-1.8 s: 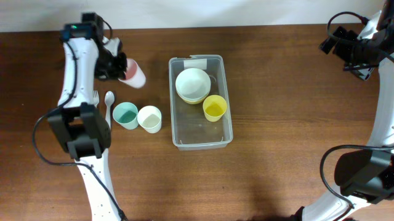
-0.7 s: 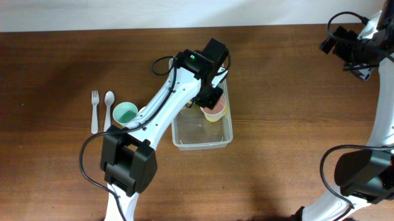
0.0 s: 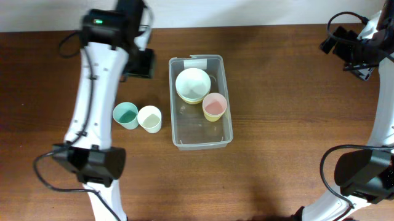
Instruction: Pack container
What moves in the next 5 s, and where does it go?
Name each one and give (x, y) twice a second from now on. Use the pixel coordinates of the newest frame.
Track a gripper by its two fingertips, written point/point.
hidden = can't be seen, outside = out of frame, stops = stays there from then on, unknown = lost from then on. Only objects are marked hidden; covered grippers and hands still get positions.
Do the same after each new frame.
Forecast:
green cup: (126, 115) (126, 114) (124, 102) (166, 85) (215, 98) (215, 103) stops
cream cup: (150, 119) (150, 119) (150, 119) hidden hidden (150, 119) (150, 119) (151, 118) (151, 98) (188, 73) (211, 88)
robot's left gripper: (128, 74)/(147, 76) (112, 113)/(128, 110) (115, 116)/(115, 116) (168, 67)/(168, 68) (204, 94)/(207, 95) (164, 77)/(180, 83) (127, 100)/(141, 99) (136, 119)/(148, 118) (143, 118)/(143, 118) (181, 69)/(181, 69) (210, 89)/(210, 89)

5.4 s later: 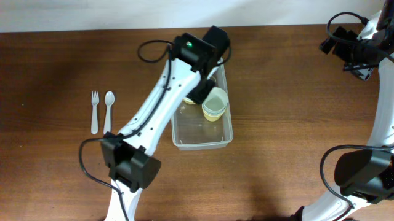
white plastic fork: (95, 112) (95, 112) (95, 112) (95, 112) (95, 112) (94, 111) (116, 93) (175, 110) hidden (187, 118) (187, 118)
robot's left gripper: (182, 90)/(194, 98) (44, 90)/(68, 84) (72, 117)/(88, 113) (90, 108)/(103, 108) (92, 110)/(101, 109) (97, 110)/(98, 110) (97, 82)/(99, 82) (194, 110)/(194, 113) (205, 130)/(205, 132) (188, 124)/(188, 127) (95, 89)/(113, 91)

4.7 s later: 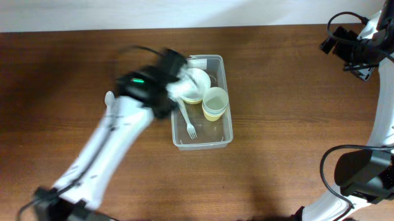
white plastic spoon: (108, 112) (108, 112) (108, 112) (109, 112) (107, 92) (174, 111) (195, 121) (200, 127) stops
robot's left gripper: (156, 95)/(164, 106) (100, 99)/(116, 98) (104, 105)/(118, 105) (105, 111)/(114, 109) (104, 98)/(106, 98) (187, 108)/(187, 110) (204, 121)/(204, 124) (184, 89)/(193, 118) (37, 95)/(81, 88) stops
robot's right gripper: (320, 47)/(345, 65) (320, 47)/(345, 65) (320, 46)/(345, 65) (320, 47)/(345, 65) (320, 46)/(345, 65) (320, 47)/(345, 65) (320, 47)/(345, 65) (320, 47)/(345, 65) (320, 46)/(345, 65) (314, 46)/(340, 63) (301, 42)/(341, 48)

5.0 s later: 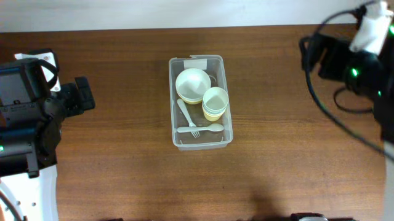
robot's left gripper: (39, 98)/(82, 89) (39, 98)/(82, 89) (40, 98)/(82, 89) (40, 98)/(82, 89) (41, 98)/(84, 90) (67, 125)/(105, 119) (99, 152)/(132, 150) (102, 153)/(134, 152) stops
robot's right gripper: (301, 42)/(341, 48) (294, 115)/(333, 110) (277, 149)/(310, 145) (274, 152)/(305, 148) stops

